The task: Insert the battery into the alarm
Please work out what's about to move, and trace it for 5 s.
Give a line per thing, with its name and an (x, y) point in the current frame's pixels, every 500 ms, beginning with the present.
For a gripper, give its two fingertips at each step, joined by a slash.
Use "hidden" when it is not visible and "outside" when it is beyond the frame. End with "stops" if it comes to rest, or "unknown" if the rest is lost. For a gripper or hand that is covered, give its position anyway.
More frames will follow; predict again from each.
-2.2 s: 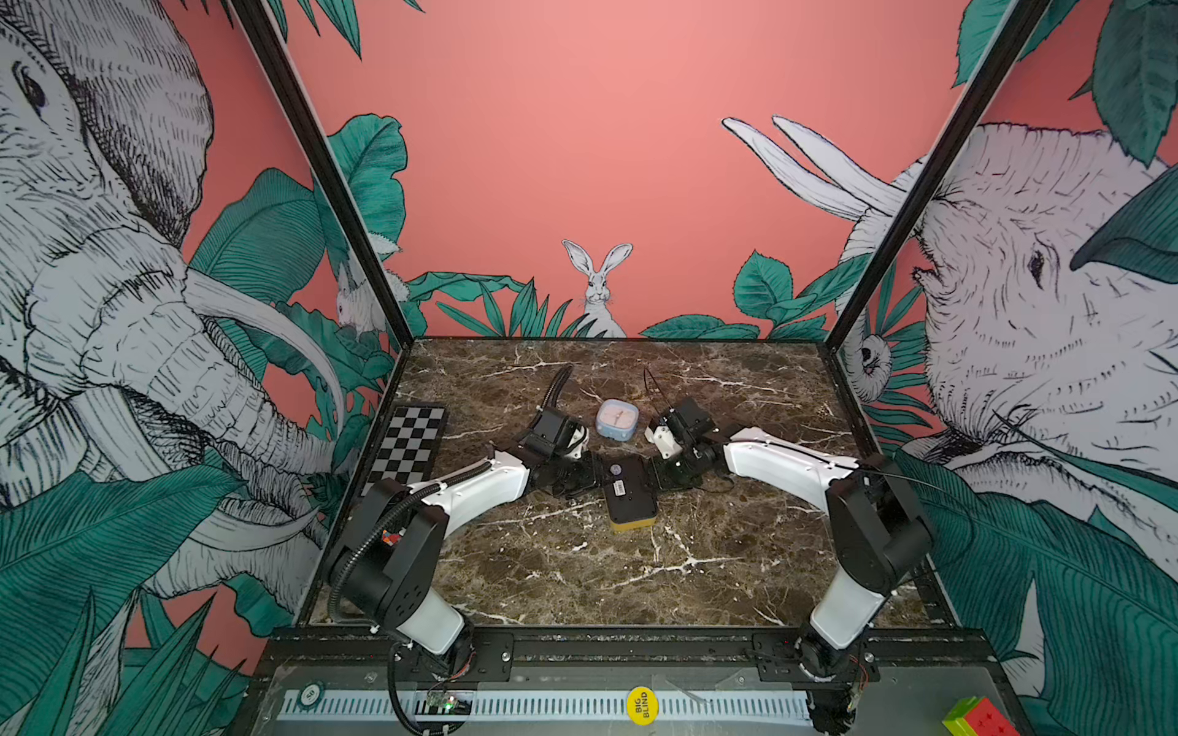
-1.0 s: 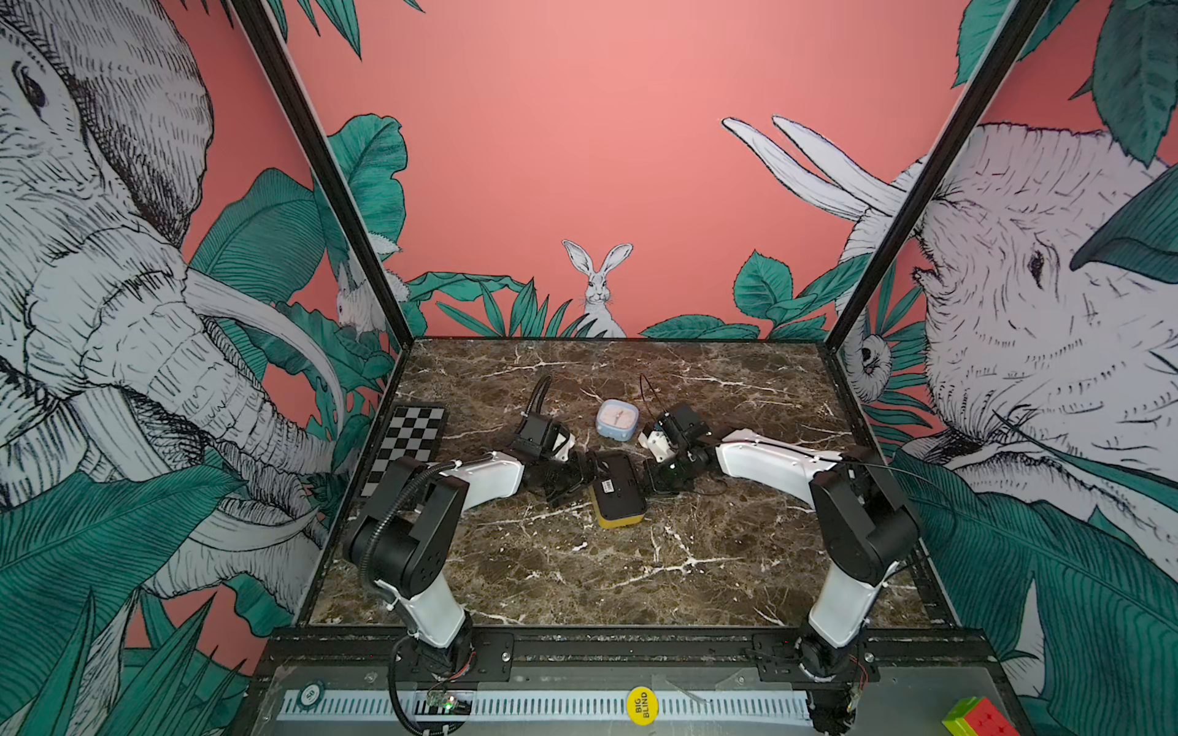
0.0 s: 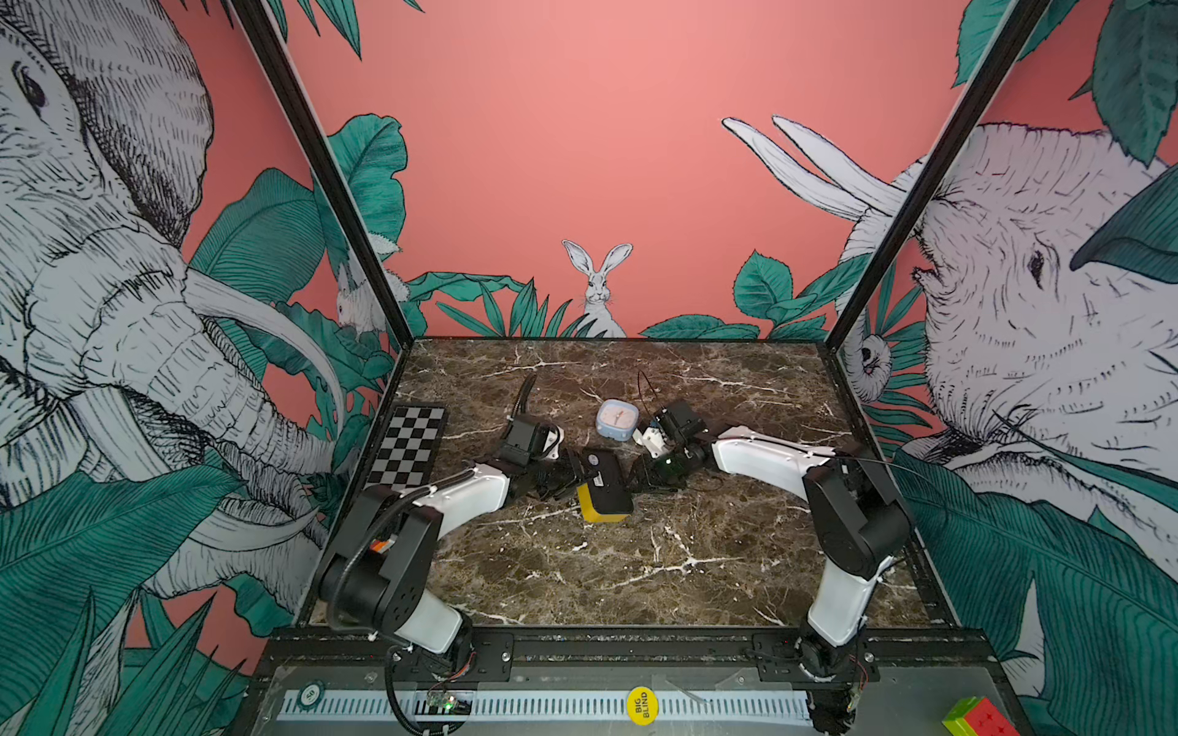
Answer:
yellow alarm clock: (602, 486) (543, 491) (522, 494) (514, 491) (506, 488) (510, 471) (517, 458) stops
robot's left gripper: (585, 481)/(596, 472) (518, 491)/(534, 477) (485, 504)/(499, 490) (495, 487)/(506, 477) (489, 481)/(500, 471) (497, 469)/(510, 453) (499, 464)/(520, 435) (502, 454)/(523, 421) (514, 430)/(545, 402) (586, 428)/(608, 414) (592, 423)/(605, 415)
robot's right gripper: (625, 488)/(638, 490) (635, 465)/(654, 467) (639, 479)/(658, 480) (637, 478)/(656, 480) (635, 484)/(655, 486) (631, 482)/(650, 484) (625, 478)/(645, 479) (626, 468)/(646, 469) (625, 421)/(647, 424) (623, 421)/(641, 431) (623, 418)/(639, 431)

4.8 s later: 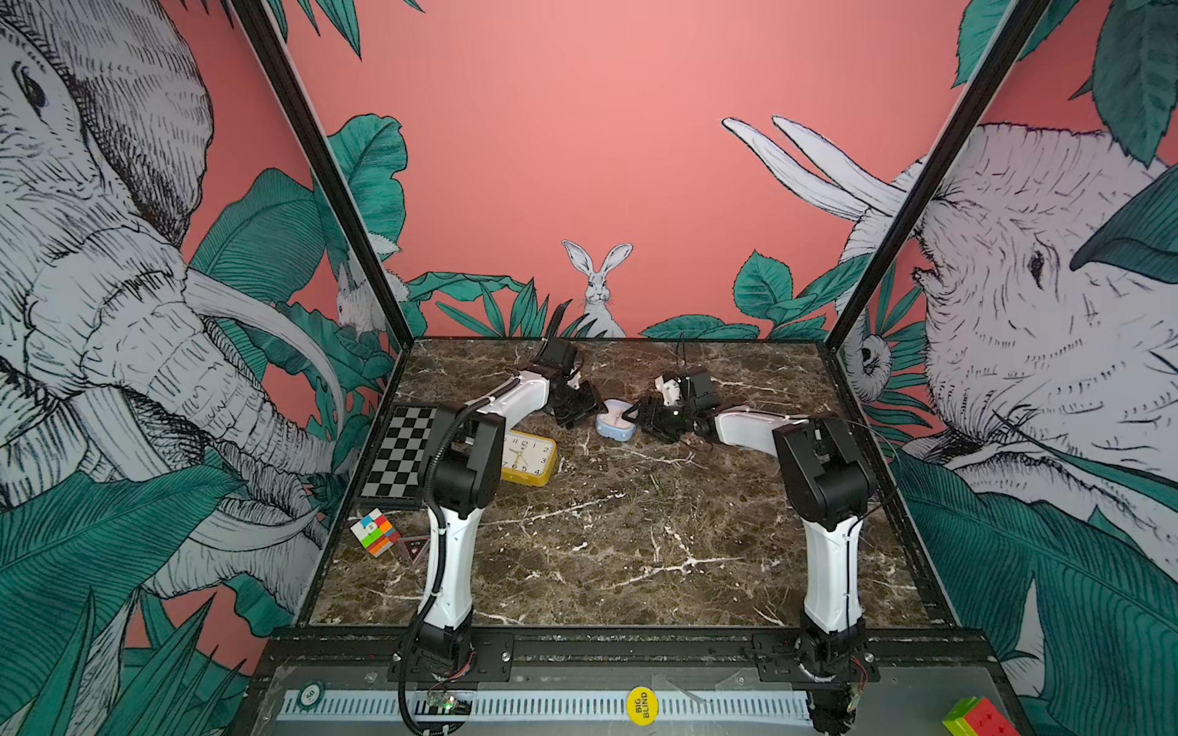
light blue alarm clock: (617, 420) (617, 420) (616, 416) (615, 413) (630, 420) (632, 459) (616, 479) stops
robot's left gripper: (591, 421)/(607, 411) (593, 421)/(603, 414) (590, 421)/(598, 416) (589, 424)/(598, 417) (571, 436)/(592, 424) (557, 450)/(582, 437) (545, 460)/(570, 447) (542, 466)/(567, 453) (544, 467)/(569, 454) (563, 482)/(588, 468) (575, 486)/(595, 473)
robot's right gripper: (623, 416)/(640, 429) (621, 419)/(636, 433) (617, 417)/(630, 429) (619, 415)/(626, 422) (635, 420)/(645, 424) (634, 468)/(646, 459) (626, 479)/(633, 465) (614, 495)/(619, 473) (613, 515)/(625, 474) (632, 471)/(654, 452) (628, 477)/(642, 475)

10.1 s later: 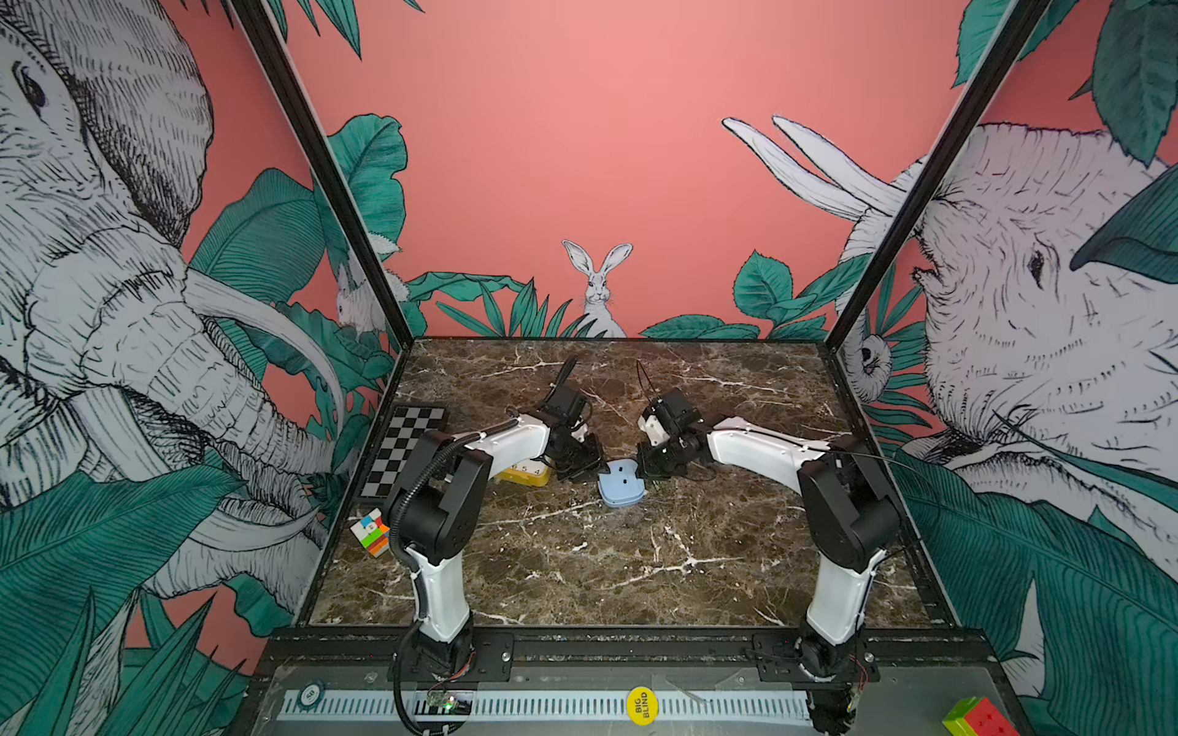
light blue battery cover: (633, 477) (634, 475) (640, 471) (655, 470) (670, 469) hidden hidden hidden (674, 469) (674, 469) hidden
small battery: (653, 482) (653, 482) (653, 482) (653, 482) (653, 482) (653, 482) (653, 481) (653, 474) (650, 453) (631, 460) (630, 471)
robot's right gripper: (635, 476)/(635, 476) (635, 474)/(635, 474) (634, 473)/(634, 473) (642, 466)/(642, 466) (659, 466)/(664, 466) (655, 484)/(666, 482) (651, 483)/(661, 481) (652, 480)/(655, 479) (645, 451)/(647, 451) (624, 456)/(627, 456) (623, 464)/(626, 463)

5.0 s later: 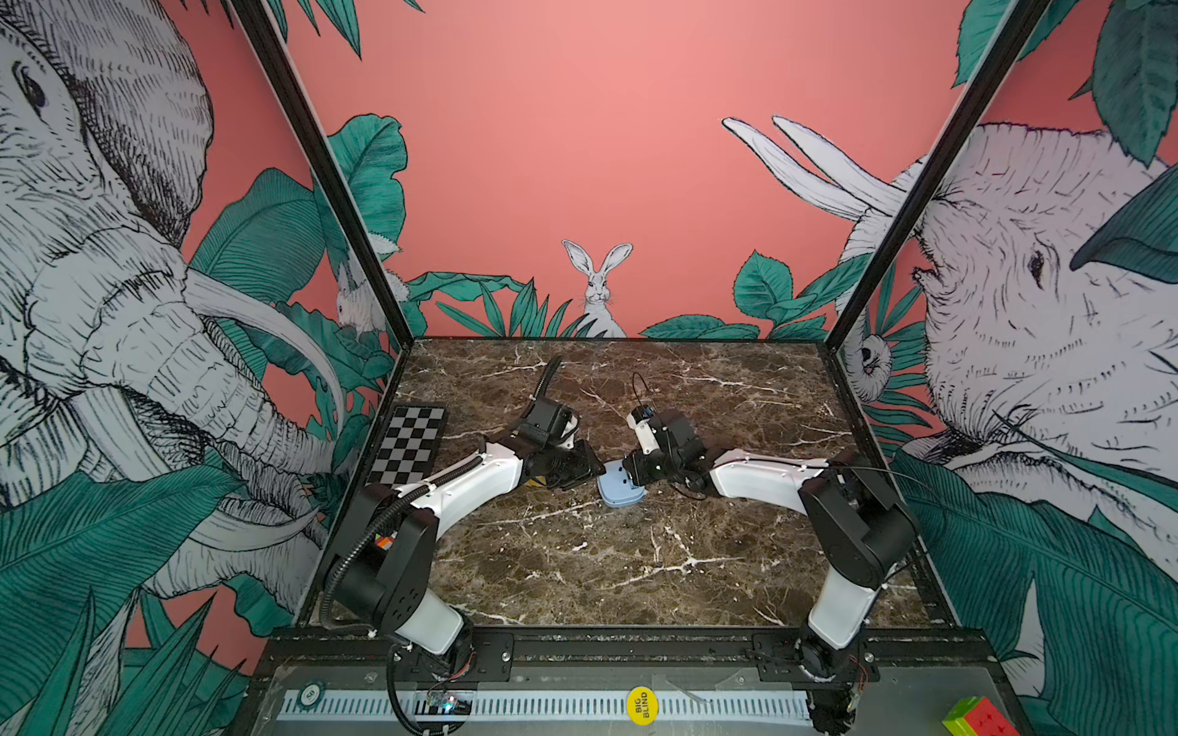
robot's left gripper: (593, 477)/(605, 470) (591, 480)/(603, 473) (589, 483)/(601, 477) (586, 487)/(599, 480) (593, 485)/(606, 478) (601, 479)/(613, 472) (612, 471)/(623, 465) (605, 468)/(618, 462) (598, 499)/(606, 495) (617, 507)/(623, 504) (619, 506)/(625, 502)
robot's right gripper: (623, 464)/(626, 463) (624, 468)/(626, 468) (625, 472)/(627, 471) (621, 472)/(639, 467) (649, 477)/(662, 471) (658, 495)/(664, 492) (644, 498)/(649, 496) (648, 496)/(653, 494) (647, 451)/(650, 450) (634, 447)/(636, 446) (635, 436)/(639, 434)

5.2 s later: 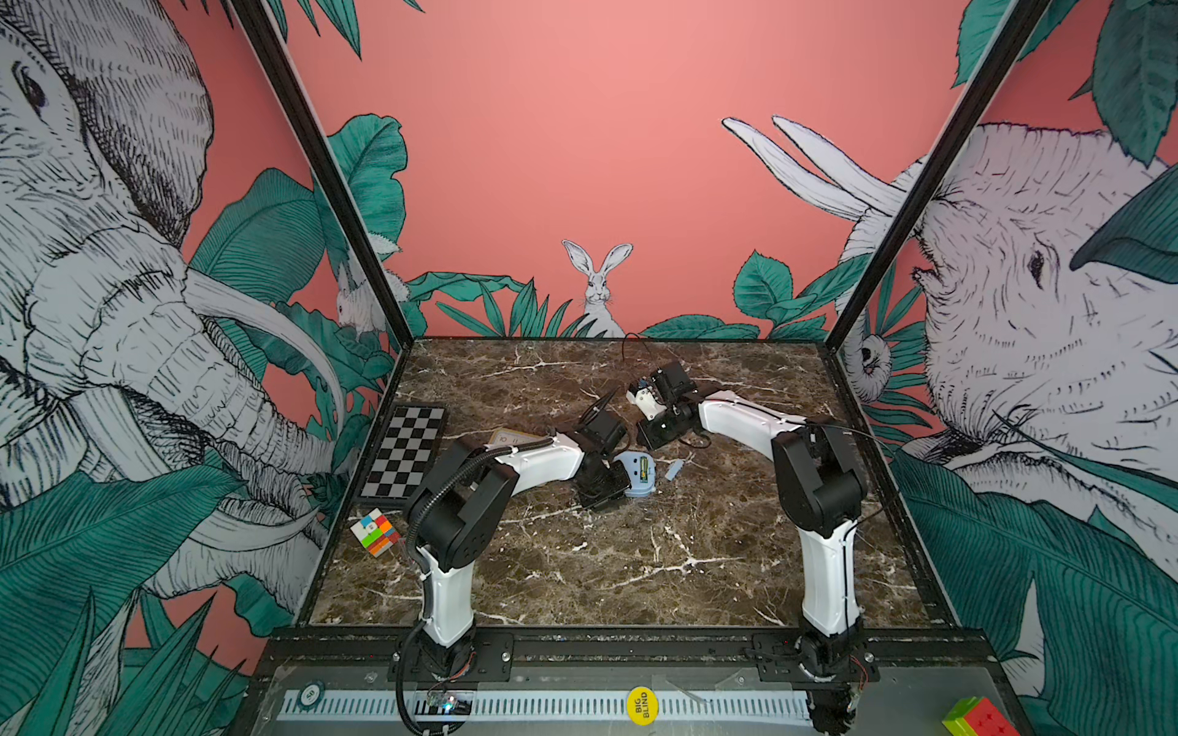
light blue battery cover: (674, 469) (674, 469) (674, 469) (673, 470) (665, 478) (655, 485) stops
robot's left gripper: (618, 505)/(624, 502) (607, 496)/(613, 492) (609, 486)/(615, 482) (600, 478)/(612, 471) (617, 486)/(630, 480) stops
robot's right gripper: (636, 441)/(640, 440) (643, 457)/(645, 457) (662, 479)/(664, 479) (671, 470)/(676, 469) (657, 483)/(662, 482) (654, 488)/(656, 488) (655, 480)/(660, 479) (653, 484)/(656, 484) (650, 491)/(650, 491) (649, 496)/(649, 496) (655, 482)/(660, 480)

